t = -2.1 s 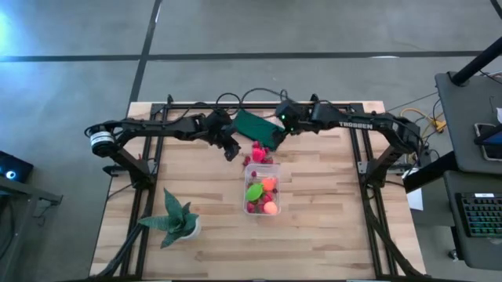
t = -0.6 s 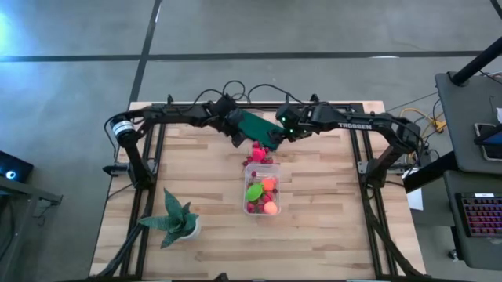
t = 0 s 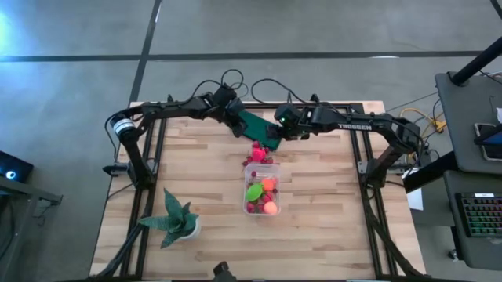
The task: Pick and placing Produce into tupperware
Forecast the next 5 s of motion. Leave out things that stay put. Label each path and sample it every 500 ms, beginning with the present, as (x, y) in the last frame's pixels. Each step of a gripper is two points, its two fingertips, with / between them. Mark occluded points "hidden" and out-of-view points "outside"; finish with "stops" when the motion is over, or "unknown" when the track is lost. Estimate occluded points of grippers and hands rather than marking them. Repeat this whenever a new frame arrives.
robot's left gripper: (245, 124)/(247, 126) (247, 127)/(249, 129) (247, 124)/(249, 125) (250, 134)/(252, 135) (253, 140)/(255, 142) (252, 139)/(256, 145) (255, 137)/(258, 146) (255, 142)/(257, 150) (256, 140)/(258, 148) (257, 143)/(258, 148) (261, 142)/(263, 147)
robot's right gripper: (272, 136)/(279, 136) (276, 135)/(276, 135) (285, 138)/(285, 138) (277, 131)/(277, 131) (275, 130)/(281, 129) (274, 130)/(282, 129) (275, 129)/(283, 128) (276, 129)/(284, 127) (277, 130)/(285, 128) (277, 130)/(285, 128) (277, 134)/(284, 130)

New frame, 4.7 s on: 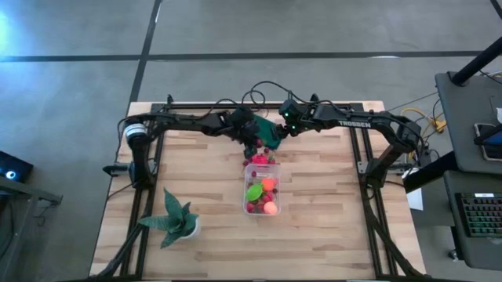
clear plastic container: (262, 190) (262, 189) (261, 189) (258, 190) (258, 190) (258, 190) (258, 191) (259, 196) (263, 208) (265, 215) (265, 215)
red strawberry: (258, 143) (255, 161) (251, 180) (253, 183) (250, 184) (249, 184) (249, 184) (252, 190) (256, 201) (256, 208) (256, 208)
robot's left gripper: (259, 140)/(260, 145) (263, 163)/(264, 167) (251, 182)/(254, 187) (255, 177)/(260, 184) (255, 172)/(260, 179) (244, 152)/(251, 158) (250, 152)/(253, 154) (254, 164)/(254, 164) (253, 185)/(253, 185) (247, 177)/(247, 177) (245, 161)/(246, 164)
robot's right gripper: (277, 133)/(285, 131) (277, 134)/(284, 130) (285, 135)/(293, 131) (294, 146)/(302, 143) (283, 154)/(291, 151) (271, 163)/(278, 160) (275, 163)/(278, 162) (276, 166)/(277, 165) (273, 177)/(274, 177) (277, 172)/(278, 171) (273, 167)/(278, 161)

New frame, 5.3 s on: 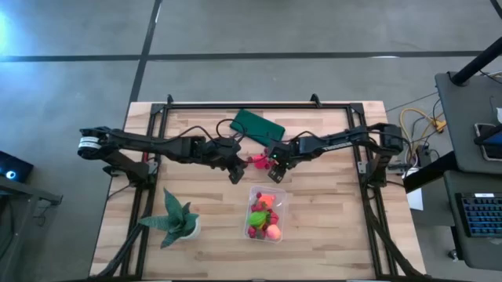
strawberry with green top: (271, 162) (271, 162) (271, 162) (273, 174) (276, 189) (277, 197) (277, 204) stops
robot's right gripper: (275, 169)/(279, 163) (273, 165)/(277, 159) (270, 166)/(273, 160) (269, 164)/(272, 160) (276, 182)/(278, 177) (269, 201)/(274, 193) (283, 170)/(291, 162) (295, 161)/(303, 154) (300, 163)/(309, 156) (302, 158)/(311, 151) (303, 154)/(312, 148)

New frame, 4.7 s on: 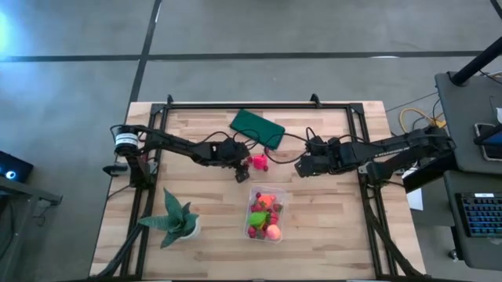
robot's left gripper: (244, 156)/(249, 166) (246, 160)/(249, 166) (247, 163)/(248, 165) (249, 159)/(250, 161) (250, 162)/(250, 164) (249, 160)/(250, 162) (250, 163)/(251, 165) (250, 162)/(251, 164) (247, 168)/(250, 173) (246, 161)/(249, 166) (242, 162)/(250, 164)

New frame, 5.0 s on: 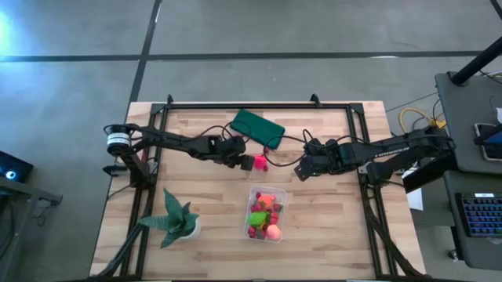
robot's left gripper: (242, 162)/(250, 164) (245, 165)/(253, 167) (245, 165)/(250, 167) (246, 167)/(250, 169) (246, 168)/(249, 169) (253, 163)/(254, 164) (263, 183)/(264, 184) (262, 195)/(265, 198) (261, 179)/(263, 186) (250, 162)/(254, 169) (246, 157)/(250, 164)
robot's right gripper: (301, 160)/(310, 153) (301, 160)/(310, 153) (301, 159)/(310, 153) (301, 159)/(310, 152) (301, 159)/(310, 152) (301, 159)/(309, 152) (299, 158)/(308, 153) (299, 162)/(308, 157) (299, 164)/(308, 158) (292, 165)/(301, 161) (276, 152)/(284, 148)

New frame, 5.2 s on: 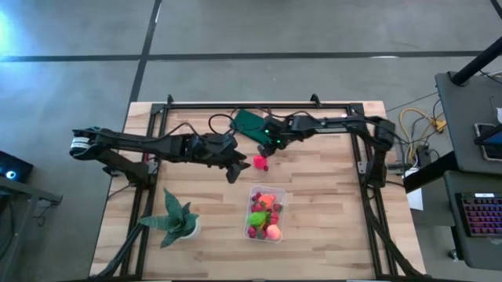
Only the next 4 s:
robot's right gripper: (268, 149)/(276, 144) (269, 155)/(273, 147) (268, 154)/(269, 145) (268, 153)/(268, 145) (266, 155)/(266, 146) (267, 155)/(267, 147) (266, 152)/(266, 148) (266, 141)/(266, 138) (278, 175)/(279, 171)

